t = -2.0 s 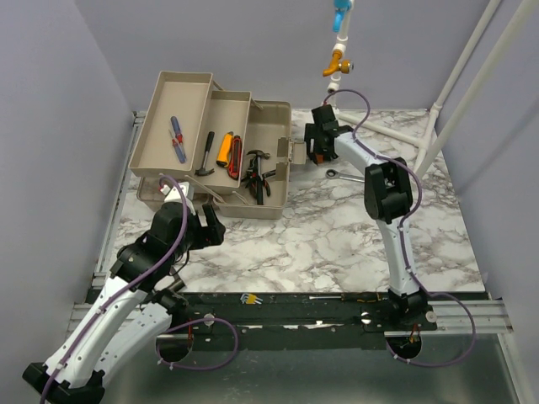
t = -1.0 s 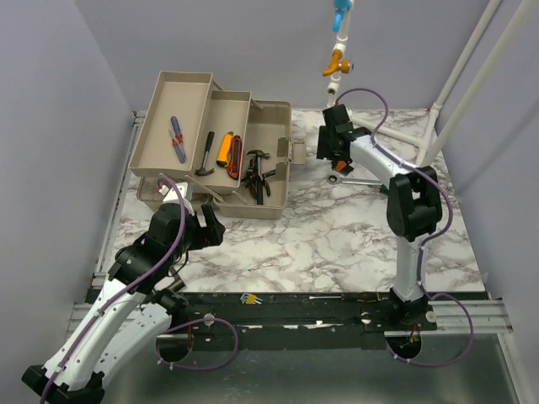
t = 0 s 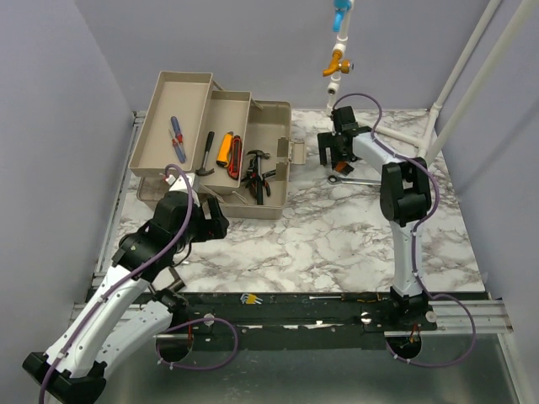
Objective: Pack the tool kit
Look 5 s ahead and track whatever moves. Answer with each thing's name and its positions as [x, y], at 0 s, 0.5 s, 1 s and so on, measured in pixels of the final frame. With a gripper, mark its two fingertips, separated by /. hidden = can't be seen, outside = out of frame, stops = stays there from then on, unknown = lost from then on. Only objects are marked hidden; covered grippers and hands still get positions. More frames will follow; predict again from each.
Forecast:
orange and black hex key set: [344, 168] [344, 170] [344, 171] [343, 171] [343, 170] [342, 170] [341, 170] [334, 169] stops
robot's left gripper: [199, 223]/[227, 221] [200, 222]/[228, 220] [201, 223]/[228, 221] [201, 223]/[228, 221] [204, 223]/[231, 222] [206, 216]/[234, 215] [206, 216]/[233, 216] [206, 216]/[233, 216] [214, 215]/[240, 216] [239, 204]/[266, 210] [236, 203]/[263, 209]
robot's right gripper: [325, 164]/[349, 161] [327, 165]/[349, 163] [332, 169]/[348, 168] [337, 151]/[345, 151] [330, 157]/[355, 156] [332, 167]/[354, 165] [335, 171]/[349, 169] [338, 171]/[344, 171] [328, 164]/[350, 168] [331, 159]/[352, 164] [331, 160]/[346, 161]

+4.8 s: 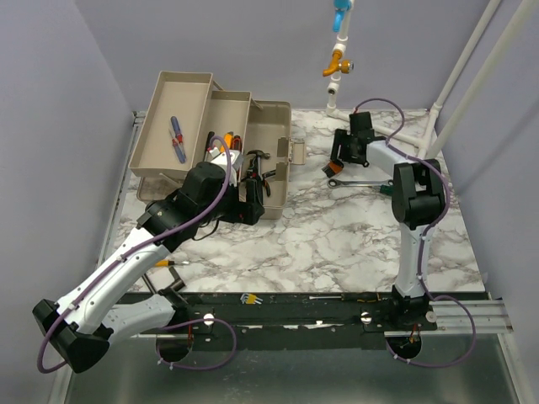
orange and black hex key set: [333, 168] [331, 170] [334, 178] [305, 164] [272, 148] [239, 133] [234, 130] [234, 130] [239, 130] [256, 133] [260, 134]
beige cantilever toolbox with translucent lid: [214, 150] [214, 150] [214, 150] [214, 150] [214, 150] [214, 150] [214, 150] [214, 150] [219, 151] [240, 156] [243, 157]
robot's left gripper: [236, 204]/[263, 209] [235, 205]/[262, 210] [232, 206]/[259, 212] [229, 207]/[256, 212] [159, 169]/[196, 165] [122, 155]/[155, 140] [136, 161]/[164, 147] [148, 154]/[176, 144] [151, 154]/[179, 145] [141, 151]/[170, 140] [125, 167]/[143, 150]
robot's right gripper: [331, 158]/[348, 161] [336, 163]/[340, 163] [341, 169]/[342, 169] [316, 145]/[316, 145] [241, 129]/[241, 128] [225, 114]/[248, 107] [252, 125]/[278, 124] [275, 181]/[296, 182] [290, 184]/[290, 184] [321, 181]/[322, 181] [323, 184]/[324, 184]

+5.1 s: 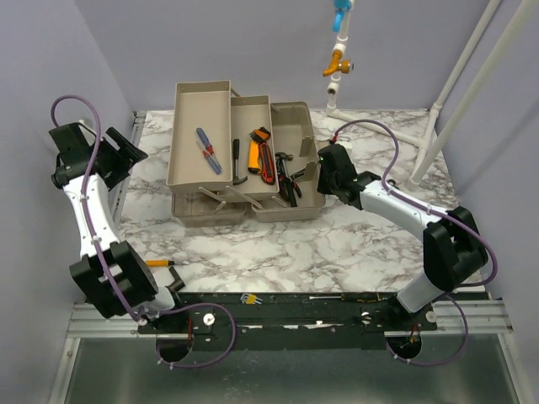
beige cantilever toolbox with translucent lid: [243, 157] [243, 157] [243, 157] [243, 157] [236, 156] [230, 154] [229, 151] [240, 151] [253, 156] [259, 161] [259, 161]
robot's left gripper: [127, 171]/[144, 153] [164, 189]/[178, 178] [175, 185]/[176, 184] [172, 181]/[173, 181] [164, 167]/[165, 167] [169, 144]/[170, 144] [190, 139]/[191, 139] [234, 138]/[235, 139] [280, 146]/[298, 155] [292, 159]/[317, 169] [244, 131]/[274, 132]
robot's right gripper: [323, 184]/[323, 184] [320, 184]/[321, 184] [319, 185]/[319, 185] [318, 185]/[318, 185] [312, 187]/[312, 187] [294, 196]/[295, 196] [277, 191]/[299, 192] [312, 161]/[337, 167] [356, 155]/[381, 165] [356, 157]/[381, 166] [335, 159]/[358, 167]

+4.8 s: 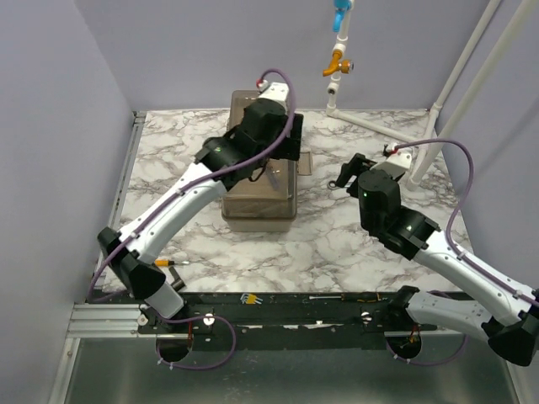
robot's left gripper: [268, 138]/[297, 143] [221, 140]/[250, 139] [216, 142]/[243, 138] [226, 151]/[251, 148] [227, 153]/[250, 150] [227, 153]/[250, 150] [227, 153]/[250, 150] [227, 153]/[249, 150] [226, 153]/[249, 150] [222, 153]/[245, 150] [222, 153]/[245, 151]
robot's right gripper: [346, 164]/[371, 172] [334, 158]/[349, 166] [322, 179]/[322, 179] [295, 174]/[295, 174] [294, 167]/[294, 167] [296, 171]/[296, 171] [293, 170]/[294, 171] [293, 167]/[293, 167] [292, 161]/[292, 161] [294, 154]/[294, 154] [293, 156]/[293, 156]

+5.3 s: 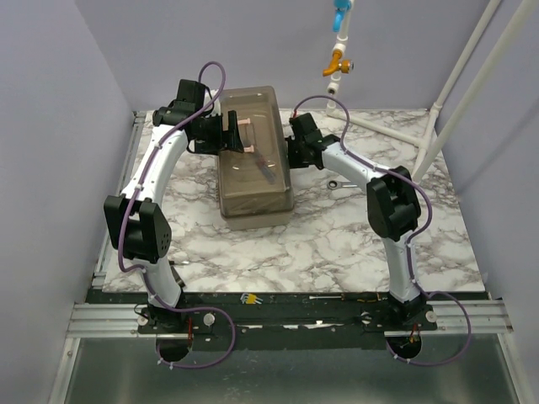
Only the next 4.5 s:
beige cantilever toolbox with translucent lid: [254, 158] [253, 157] [260, 151] [264, 146] stops
robot's left gripper: [221, 153]/[244, 150] [220, 152]/[242, 150] [229, 141]/[248, 134] [225, 141]/[247, 135] [198, 168]/[226, 161] [175, 196]/[203, 187] [160, 195]/[189, 188] [156, 182]/[185, 176] [162, 184]/[190, 181] [164, 182]/[194, 180]
robot's right gripper: [287, 167]/[287, 167] [286, 173]/[286, 173] [310, 161]/[310, 161] [320, 160]/[320, 160] [332, 163]/[358, 171] [357, 189]/[384, 196] [369, 185]/[395, 192] [368, 183]/[394, 189] stops

